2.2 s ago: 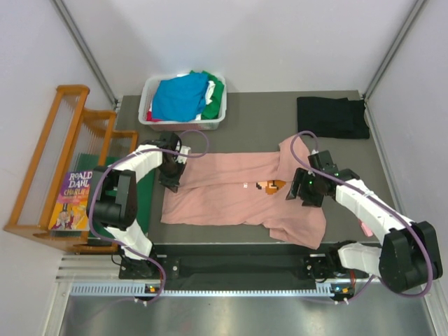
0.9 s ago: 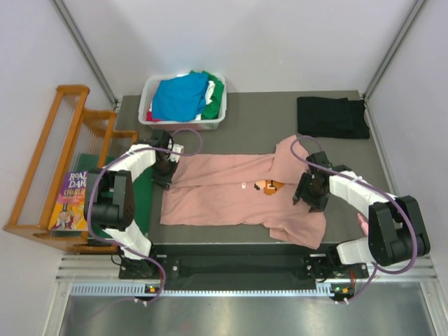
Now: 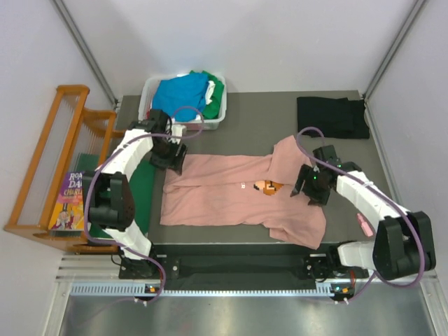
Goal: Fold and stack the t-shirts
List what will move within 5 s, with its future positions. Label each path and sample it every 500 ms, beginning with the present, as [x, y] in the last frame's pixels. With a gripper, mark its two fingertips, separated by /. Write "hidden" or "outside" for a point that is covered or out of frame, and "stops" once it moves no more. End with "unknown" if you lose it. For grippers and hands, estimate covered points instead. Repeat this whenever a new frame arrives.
robot's left gripper: [166, 170]/[181, 174] [189, 167]/[205, 172] [190, 167]/[204, 172] [188, 171]/[202, 176] stops
robot's right gripper: [293, 195]/[309, 202] [288, 167]/[303, 174] [304, 147]/[319, 154] [303, 165]/[317, 172] [305, 169]/[306, 169] [308, 163]/[308, 163] [306, 177]/[306, 177] [310, 188]/[310, 188] [301, 189]/[319, 198] [296, 153]/[306, 158] [304, 148]/[313, 154]

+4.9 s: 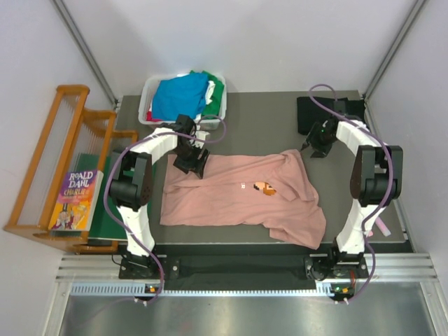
pink t-shirt: [247, 193] [247, 193] [247, 193] [247, 193] [247, 193] [249, 192] [249, 192] [249, 192] [249, 192] [249, 192] [261, 194]
robot's right gripper: [302, 150]/[311, 156] [297, 149]/[304, 157] [298, 152]/[300, 154] [297, 157]/[298, 159] [304, 155]/[304, 155] [318, 148]/[318, 148] [324, 159]/[324, 159] [316, 158]/[331, 174] [309, 189]/[322, 201] [310, 193]/[310, 193] [330, 189]/[331, 190]

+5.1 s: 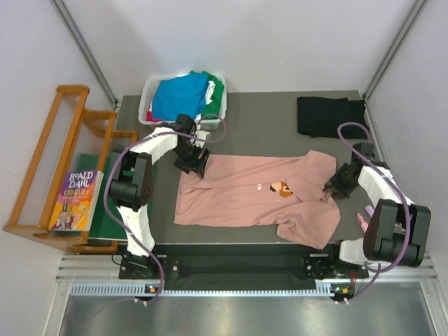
robot's left gripper: [189, 173]/[203, 177] [190, 169]/[204, 173] [190, 148]/[204, 150] [203, 162]/[216, 166] [188, 161]/[202, 164] [175, 152]/[190, 155] [172, 151]/[187, 153] [168, 147]/[183, 148] [197, 136]/[213, 142] [211, 135]/[226, 140] [199, 132]/[214, 135]
robot's right gripper: [325, 190]/[330, 195] [324, 156]/[338, 172] [313, 152]/[324, 168] [304, 154]/[316, 169] [303, 157]/[314, 171] [301, 157]/[313, 171] [300, 150]/[310, 166] [301, 147]/[313, 162] [298, 132]/[313, 146] [292, 136]/[309, 149] [292, 138]/[310, 151]

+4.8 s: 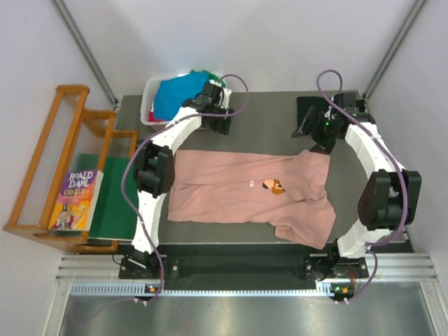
robot's left gripper: [211, 128]/[227, 133] [184, 139]/[199, 141] [181, 169]/[194, 181] [171, 195]/[183, 208] [169, 201]/[180, 212] [167, 208]/[177, 218] [169, 204]/[179, 214] [171, 203]/[180, 213] [171, 202]/[180, 211] [166, 210]/[173, 218] [165, 215]/[171, 223]
robot's right gripper: [292, 137]/[309, 150] [292, 142]/[310, 155] [274, 185]/[294, 192] [276, 218]/[296, 222] [281, 235]/[303, 237] [281, 237]/[302, 239] [276, 234]/[296, 235] [293, 236]/[295, 236] [287, 233]/[288, 233] stops

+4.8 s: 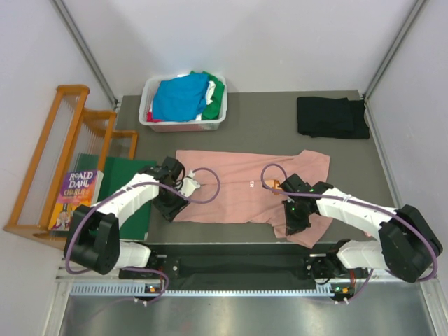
pink t-shirt: [255, 191] [255, 191] [255, 191] [256, 189] [256, 187] [255, 180] [256, 175] stops
robot's left gripper: [165, 214]/[171, 221] [167, 218]/[172, 225] [172, 217]/[172, 217] [170, 212]/[170, 212] [167, 203]/[167, 203] [169, 173]/[169, 173] [173, 159]/[173, 159] [165, 153]/[182, 165] [183, 156]/[199, 172] [182, 160]/[198, 176] [185, 160]/[201, 175]
robot's right gripper: [287, 233]/[288, 233] [287, 233]/[288, 233] [286, 233]/[288, 233] [290, 233]/[290, 233] [293, 231]/[294, 231] [296, 201]/[297, 201] [300, 180]/[301, 180] [291, 164]/[292, 164] [291, 145]/[307, 151] [301, 171]/[313, 175] [296, 193]/[308, 198]

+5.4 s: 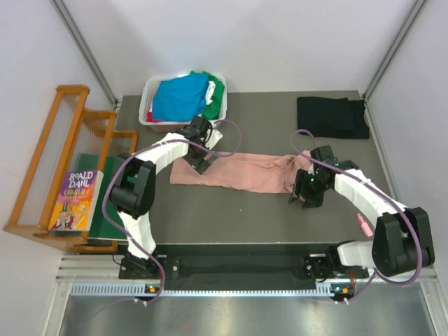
robot's left gripper: [184, 156]/[200, 171] [182, 157]/[198, 171] [175, 160]/[192, 174] [176, 160]/[192, 174] [176, 161]/[193, 175] [176, 161]/[193, 175] [176, 160]/[193, 174] [177, 160]/[194, 174] [177, 161]/[194, 175] [176, 162]/[193, 176] [176, 164]/[192, 178]
robot's right gripper: [290, 202]/[302, 206] [289, 205]/[301, 208] [303, 177]/[314, 182] [329, 173]/[339, 179] [293, 148]/[305, 153] [279, 161]/[289, 166] [283, 141]/[292, 146] [290, 148]/[302, 153] [292, 183]/[305, 188] [307, 188]/[319, 193] [312, 190]/[322, 195]

